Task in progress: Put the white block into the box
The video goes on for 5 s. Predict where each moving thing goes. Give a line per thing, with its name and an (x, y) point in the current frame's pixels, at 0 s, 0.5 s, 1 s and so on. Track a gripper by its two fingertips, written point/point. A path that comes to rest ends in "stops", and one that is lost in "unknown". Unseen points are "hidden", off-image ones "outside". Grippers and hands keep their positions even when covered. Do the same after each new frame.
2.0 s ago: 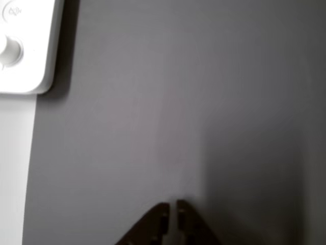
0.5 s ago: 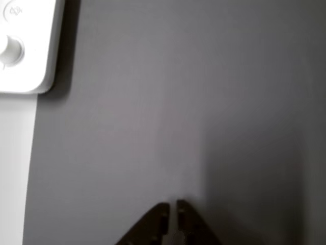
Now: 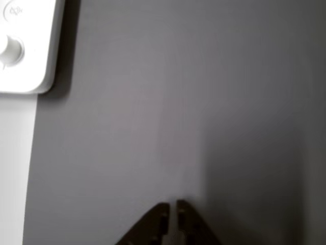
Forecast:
white block: hidden hidden hidden hidden (211, 0) (201, 23) (170, 92) (161, 134) (156, 175) (155, 193) (158, 188)

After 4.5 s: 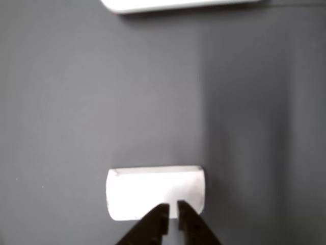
white block: (155, 193) (158, 188) (161, 183) (156, 180) (150, 178) (164, 173) (148, 158) (138, 155) (132, 162) (126, 169) (124, 173)
black gripper: (165, 205)/(181, 202) (165, 205)/(181, 202) (165, 205)/(181, 202) (165, 205)/(181, 202) (165, 205)/(181, 202) (165, 205)/(181, 202) (141, 201)/(180, 201) (92, 200)/(180, 200) (80, 202)/(180, 200) (67, 204)/(180, 200) (58, 205)/(180, 200)

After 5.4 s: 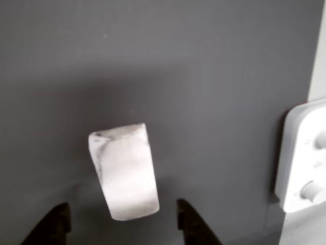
white block: (125, 171) (134, 178) (129, 182) (140, 191) (135, 193) (140, 196) (141, 202) (144, 203) (147, 203) (149, 203) (150, 203)
black gripper: (65, 204)/(180, 200) (65, 204)/(181, 200) (65, 204)/(181, 200) (65, 204)/(181, 200) (65, 204)/(181, 200) (65, 203)/(181, 200) (65, 202)/(181, 200) (84, 201)/(182, 200) (103, 200)/(182, 200) (114, 199)/(183, 200) (115, 199)/(183, 200)

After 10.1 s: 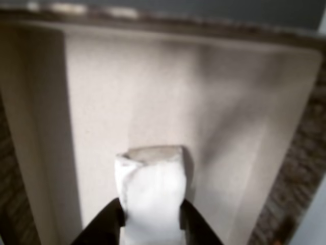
white block: (151, 202) (149, 202) (137, 196) (113, 179) (154, 174) (225, 176) (276, 171) (308, 174) hidden hidden hidden
black gripper: (118, 199)/(183, 200) (112, 199)/(182, 200) (50, 207)/(180, 200) (41, 209)/(180, 200) (91, 203)/(180, 200) (146, 202)/(181, 201) (165, 205)/(181, 201) stops

